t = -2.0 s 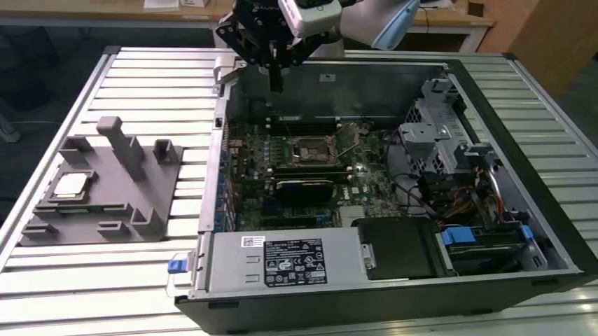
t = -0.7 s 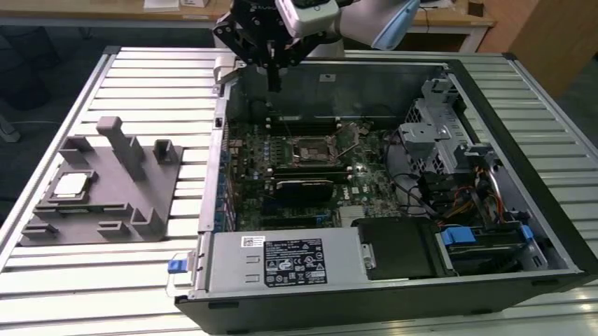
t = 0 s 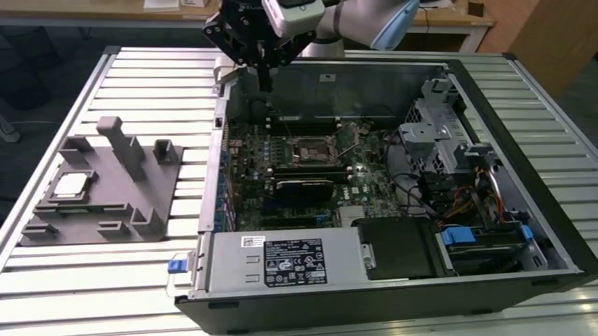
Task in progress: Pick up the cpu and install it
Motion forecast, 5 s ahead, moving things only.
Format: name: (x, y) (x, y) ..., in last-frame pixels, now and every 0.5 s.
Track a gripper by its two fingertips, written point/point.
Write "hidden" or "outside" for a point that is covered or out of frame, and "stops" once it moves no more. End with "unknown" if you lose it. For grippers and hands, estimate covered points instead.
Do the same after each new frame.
gripper: (267, 99)/(267, 99) (260, 99)/(259, 99) (252, 99)/(252, 99) (245, 99)/(244, 99) (237, 99)/(237, 99) (230, 99)/(230, 99) (226, 100)/(226, 100) (222, 100)/(221, 100) (217, 100)/(217, 100) (211, 100)/(211, 100) (204, 100)/(203, 100)

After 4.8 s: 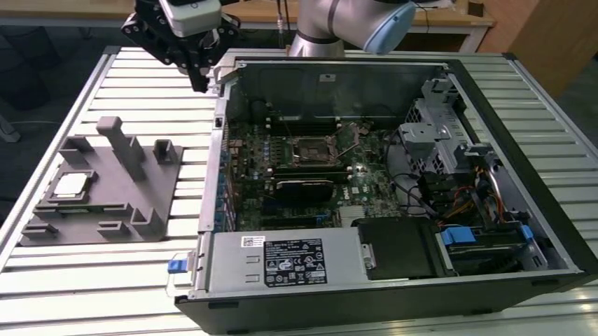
gripper: (207, 100)/(207, 100) (200, 100)/(200, 100) (193, 100)/(193, 100) (186, 100)/(186, 100) (179, 100)/(179, 100) (172, 100)/(172, 100) (165, 100)/(165, 100) (159, 100)/(158, 100) (152, 100)/(151, 100) (144, 101)/(144, 101) (138, 101)/(137, 101)

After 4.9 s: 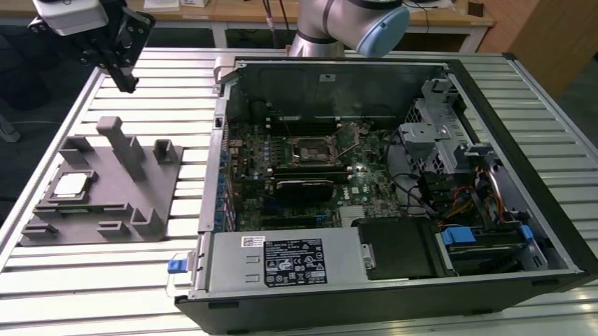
gripper: (139, 101)/(138, 101) (132, 101)/(132, 101) (126, 101)/(125, 101) (121, 101)/(120, 101) (116, 101)/(115, 101) (110, 101)/(110, 101) (103, 101)/(102, 101) (98, 104)/(98, 104) (98, 109)/(97, 109) (97, 113)/(96, 113) (94, 117)/(94, 117)

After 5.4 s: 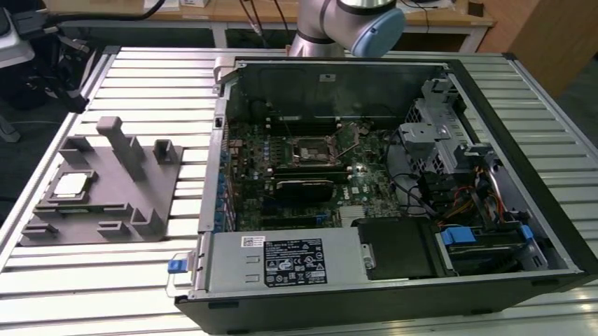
gripper: (92, 120)/(92, 120) (89, 123)/(88, 123) (84, 126)/(84, 126) (81, 129)/(80, 129) (79, 133)/(78, 133) (75, 137)/(75, 137) (75, 141)/(74, 141) (75, 145)/(75, 145) stops

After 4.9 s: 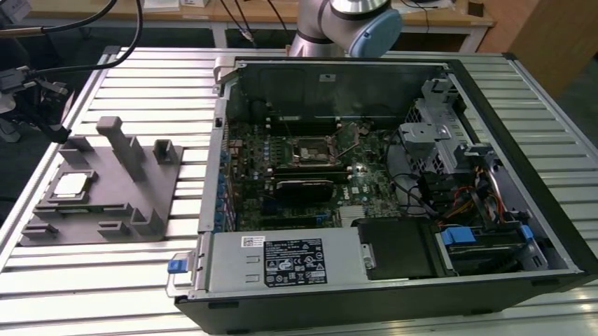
gripper: (76, 147)/(75, 147) (75, 148)/(75, 148) (74, 149)/(74, 149) (74, 150)/(74, 150) (74, 152)/(74, 152) (74, 154)/(74, 154) (74, 156)/(74, 156) (74, 157)/(73, 157) (73, 159)/(73, 159) stops

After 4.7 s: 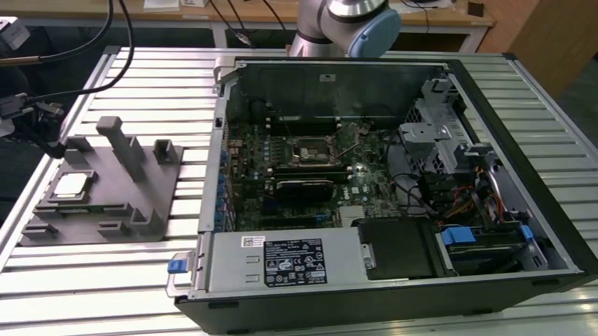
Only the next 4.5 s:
gripper: (73, 161)/(72, 161) (72, 163)/(72, 163) (73, 165)/(73, 165) (73, 168)/(73, 168) (74, 173)/(74, 173) (76, 178)/(76, 178) (78, 181)/(77, 181) (79, 183)/(78, 183) stops

